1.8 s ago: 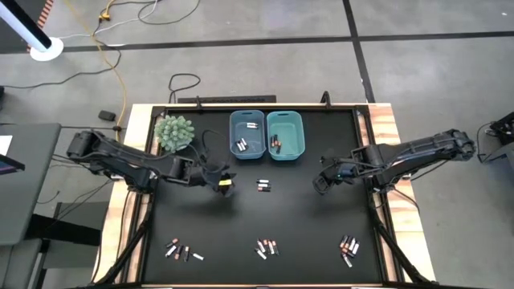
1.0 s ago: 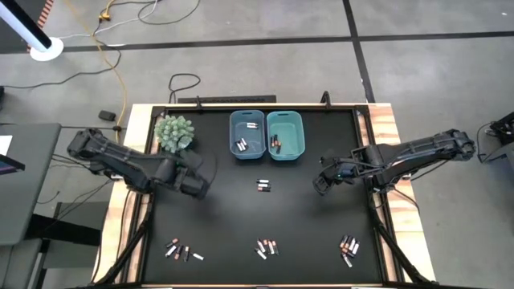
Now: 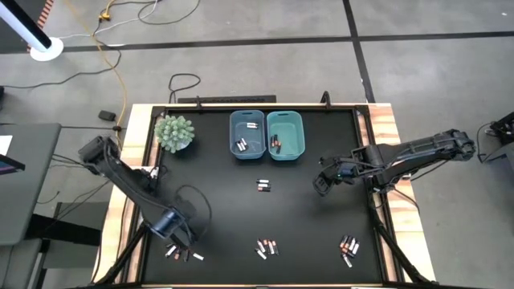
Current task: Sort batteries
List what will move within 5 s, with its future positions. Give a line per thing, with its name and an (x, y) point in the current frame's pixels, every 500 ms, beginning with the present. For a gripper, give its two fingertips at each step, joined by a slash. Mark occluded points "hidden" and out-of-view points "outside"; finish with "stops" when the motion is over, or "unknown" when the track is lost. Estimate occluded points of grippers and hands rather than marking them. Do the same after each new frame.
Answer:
black and copper battery: (172, 242) (172, 242) (172, 242) (170, 241) (168, 240) (169, 237) (184, 224) hidden hidden hidden hidden
robot's left gripper: (171, 223)/(177, 232) (171, 234)/(175, 242) (169, 238)/(173, 245) (166, 236)/(170, 243) (166, 235)/(170, 241) (170, 232)/(171, 234) (186, 220)/(188, 222) (234, 154)/(235, 157) (279, 123)/(279, 126) (285, 135)/(285, 138) (286, 133)/(287, 137)

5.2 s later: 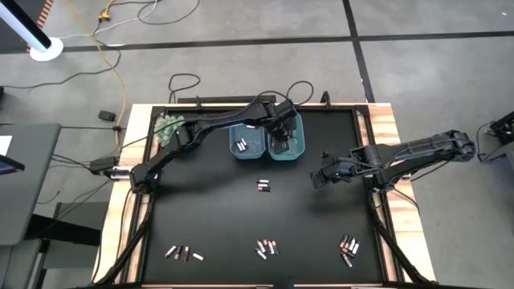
robot's left gripper: (285, 133)/(286, 139) (284, 131)/(286, 140) (276, 115)/(280, 124) (242, 135)/(247, 146) (208, 188)/(212, 199) (173, 209)/(178, 217) (166, 232)/(171, 241) (166, 244)/(171, 253) (163, 244)/(169, 252) (159, 243)/(167, 250) (157, 244)/(166, 251)
robot's right gripper: (313, 178)/(318, 177) (313, 178)/(318, 177) (313, 178)/(317, 177) (313, 178)/(317, 177) (286, 197)/(287, 192) (278, 222)/(280, 216) (286, 233)/(289, 228) (296, 248)/(299, 242) stops

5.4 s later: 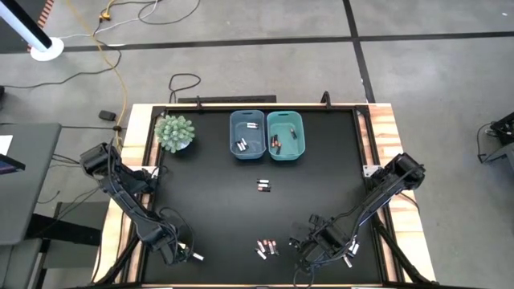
silver and black battery: hidden (164, 255) (163, 257) (162, 255) (167, 235) (198, 212) (222, 187) hidden hidden hidden hidden
robot's left gripper: (156, 251)/(165, 256) (159, 253)/(164, 256) (162, 253)/(164, 254) (161, 248)/(163, 250) (163, 230)/(165, 232) (191, 202)/(192, 204) (222, 175)/(223, 177) (256, 136)/(257, 138) (252, 137)/(253, 138) (251, 137)/(255, 140) (253, 132)/(257, 137)
robot's right gripper: (298, 250)/(300, 244) (298, 250)/(301, 244) (298, 251)/(301, 244) (298, 251)/(301, 244) (297, 249)/(300, 243) (304, 251)/(308, 245) (303, 231)/(306, 227) (302, 200)/(304, 196) stops

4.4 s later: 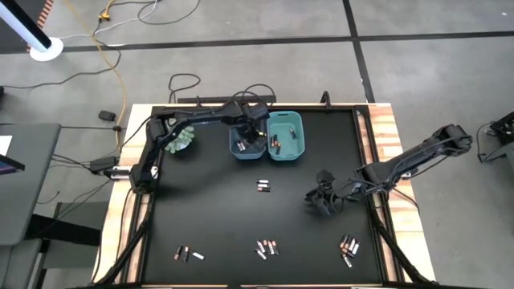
robot's left gripper: (250, 136)/(254, 140) (253, 133)/(257, 137) (250, 155)/(253, 162) (227, 182)/(229, 190) (182, 212)/(188, 217) (167, 225)/(173, 230) (169, 241)/(176, 244) (171, 251)/(178, 253) (172, 252)/(179, 255) (170, 252)/(177, 255) (171, 255)/(173, 256)

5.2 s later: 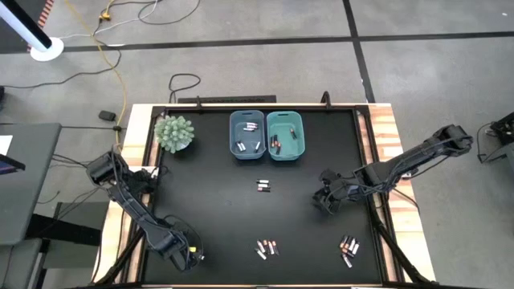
robot's left gripper: (171, 256)/(173, 257) (181, 238)/(184, 239) (231, 180)/(233, 181) (265, 116)/(266, 118) (290, 126)/(291, 128) (288, 137)/(290, 139) (285, 137)/(287, 142) (275, 132)/(278, 137) (252, 146)/(256, 151) (231, 190)/(236, 195) (193, 237)/(200, 240)
robot's right gripper: (312, 199)/(314, 195) (314, 198)/(316, 194) (313, 198)/(315, 194) (311, 196)/(314, 193) (310, 193)/(313, 190) (310, 193)/(313, 190) (310, 193)/(313, 190) (310, 193)/(313, 190) (312, 201)/(315, 198) (316, 210)/(318, 206) (317, 211)/(319, 208)

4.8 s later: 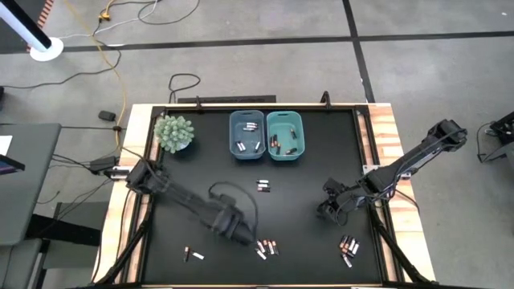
silver and black battery: (198, 256) hidden hidden hidden hidden (202, 250) (205, 248) (209, 245) (215, 240) (221, 235) (227, 229)
robot's left gripper: (211, 221)/(217, 225) (187, 253)/(194, 254) (182, 257)/(189, 258) (184, 259)/(191, 261) (183, 256)/(187, 257) (183, 256)/(185, 256) (181, 235)/(183, 235) (217, 166)/(219, 167) (264, 129)/(265, 131) (285, 135)/(286, 136) (280, 138)/(282, 143)
robot's right gripper: (317, 211)/(319, 208) (317, 211)/(319, 208) (317, 211)/(319, 207) (317, 211)/(319, 207) (317, 211)/(319, 207) (317, 211)/(319, 207) (318, 211)/(319, 207) (315, 207)/(317, 203) (311, 196)/(314, 194) stops

